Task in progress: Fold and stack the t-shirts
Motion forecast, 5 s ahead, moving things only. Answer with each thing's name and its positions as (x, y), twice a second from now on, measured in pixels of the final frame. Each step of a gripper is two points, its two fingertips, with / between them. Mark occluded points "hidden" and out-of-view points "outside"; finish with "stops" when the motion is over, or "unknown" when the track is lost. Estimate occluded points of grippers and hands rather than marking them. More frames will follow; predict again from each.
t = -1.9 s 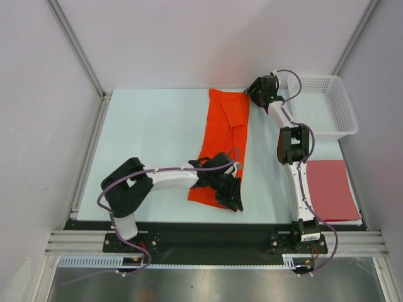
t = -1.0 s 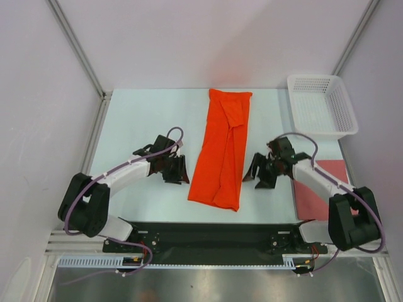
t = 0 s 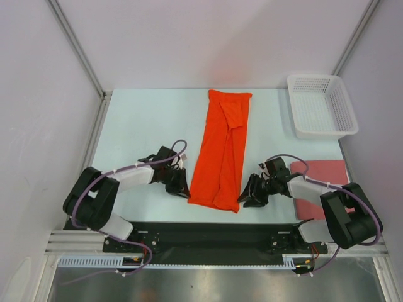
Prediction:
robot's left gripper: (187, 196)/(190, 196) (201, 187)/(206, 188) (213, 196)/(218, 197) (217, 198)/(217, 198) (214, 198)/(214, 198) (211, 202)/(211, 202) (201, 193)/(208, 194) (185, 194)/(193, 195) (195, 197)/(202, 197) (196, 203)/(202, 202) (198, 205)/(198, 205)
robot's right gripper: (237, 201)/(243, 205) (238, 201)/(244, 205) (239, 200)/(245, 205) (237, 201)/(243, 206) (235, 203)/(240, 208) (232, 206)/(237, 210) (232, 209)/(233, 209) (237, 208)/(237, 208) (239, 208)/(239, 208) stops

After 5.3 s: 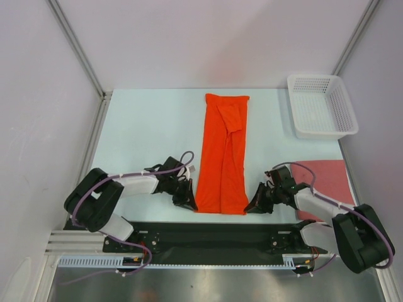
orange t-shirt: (224, 156) (225, 145) (225, 136) stops
robot's left gripper: (197, 210)/(197, 210) (203, 198)/(203, 198) (210, 140)/(210, 140) (206, 136)/(206, 136) (198, 133)/(204, 130) (203, 138)/(207, 137) (211, 142)/(215, 140) (216, 130)/(221, 129) (200, 152)/(204, 151) (199, 163)/(200, 163) (200, 163)/(204, 162)
robot's right gripper: (245, 210)/(245, 210) (250, 198)/(250, 198) (250, 139)/(250, 139) (245, 135)/(245, 135) (247, 130)/(254, 136) (240, 141)/(243, 143) (231, 131)/(234, 132) (235, 117)/(240, 120) (243, 159)/(248, 162) (244, 163)/(246, 164) (243, 164)/(245, 164)

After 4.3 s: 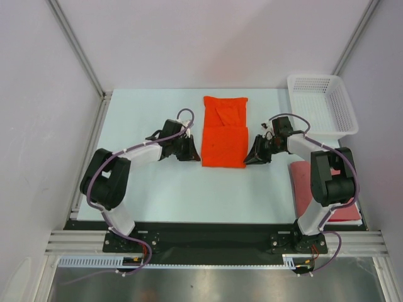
orange t-shirt: (225, 133) (225, 133) (225, 133) (225, 133) (225, 133) (225, 134) (225, 142) (223, 153) stops
robot's left gripper: (199, 159)/(200, 159) (200, 163)/(203, 162) (200, 163)/(204, 163) (198, 160)/(204, 158) (203, 162)/(207, 160) (205, 163)/(205, 163) (203, 173)/(203, 173) (201, 187)/(201, 187) (189, 197)/(194, 195) (192, 198)/(198, 192) (193, 195)/(195, 186)
robot's right gripper: (244, 162)/(246, 163) (244, 163)/(245, 164) (243, 165)/(244, 166) (241, 164)/(245, 166) (243, 163)/(247, 166) (243, 166)/(243, 166) (248, 175)/(248, 175) (250, 189)/(250, 189) (254, 187)/(258, 189) (245, 191)/(251, 201) (239, 193)/(242, 203)

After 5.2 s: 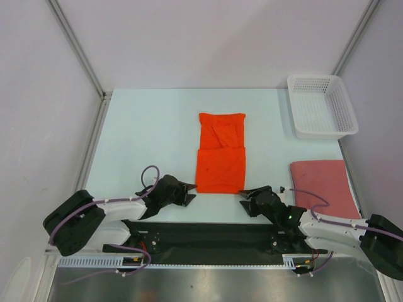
orange t-shirt: (222, 155) (222, 155) (222, 155) (222, 162) (225, 159) (226, 149) (225, 144) (224, 140) stops
robot's left gripper: (195, 194)/(196, 186) (198, 194)/(200, 185) (199, 192)/(200, 188) (198, 198)/(198, 198) (204, 186)/(204, 186) (202, 147)/(202, 147) (201, 128)/(201, 128) (201, 122)/(201, 122) (200, 120)/(201, 119) (202, 113)/(206, 109) (215, 125)/(217, 122)
robot's right gripper: (240, 192)/(242, 202) (243, 187)/(244, 195) (242, 187)/(242, 193) (245, 199)/(245, 199) (253, 191)/(253, 191) (251, 143)/(251, 143) (246, 124)/(246, 124) (243, 120)/(243, 120) (242, 117)/(242, 118) (244, 105)/(248, 109) (229, 119)/(231, 121)

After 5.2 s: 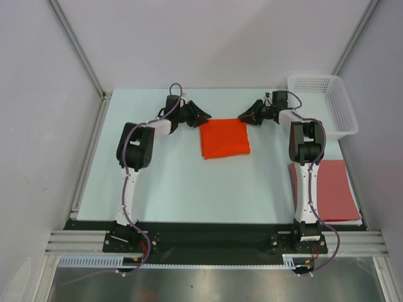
orange t-shirt: (225, 138) (225, 138) (225, 138) (225, 138) (225, 138) (225, 138) (225, 138) (225, 138) (221, 140) (218, 142) (216, 143)
robot's left gripper: (209, 121)/(211, 117) (224, 128)/(227, 125) (219, 153)/(223, 151) (208, 156)/(211, 154) (196, 150)/(202, 147) (222, 172)/(229, 157) (239, 162)/(242, 151) (240, 158)/(243, 151) (231, 158)/(231, 158) (226, 158)/(226, 158) (223, 157)/(223, 157)
robot's right gripper: (239, 118)/(240, 120) (233, 125)/(235, 127) (243, 146)/(244, 147) (236, 149)/(238, 151) (248, 142)/(253, 146) (259, 146)/(267, 153) (274, 129)/(286, 135) (273, 125)/(288, 133) (255, 129)/(270, 137) (232, 133)/(243, 143) (230, 136)/(238, 146)

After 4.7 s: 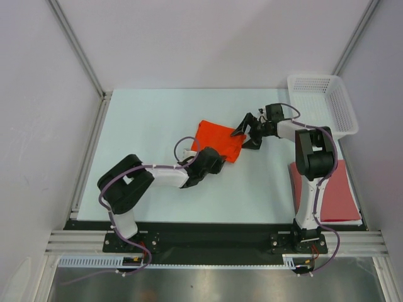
orange t-shirt: (218, 142) (216, 144) (223, 149) (247, 158) (272, 165) (300, 161) (315, 156) (319, 157) (318, 164) (317, 174) (317, 178)
robot's left gripper: (225, 157)/(225, 157) (223, 158)/(223, 157) (221, 164)/(221, 164) (219, 193)/(223, 188) (218, 189)/(222, 184) (214, 189)/(218, 184) (216, 191)/(219, 186) (217, 191)/(221, 186) (218, 189)/(221, 184) stops
robot's right gripper: (231, 136)/(241, 147) (229, 136)/(236, 145) (236, 144)/(236, 144) (258, 146)/(258, 146) (294, 156)/(294, 156) (324, 146)/(324, 146) (339, 143)/(339, 143) (345, 146)/(345, 146) (342, 157)/(342, 157) (340, 177)/(340, 177) (342, 188)/(342, 188)

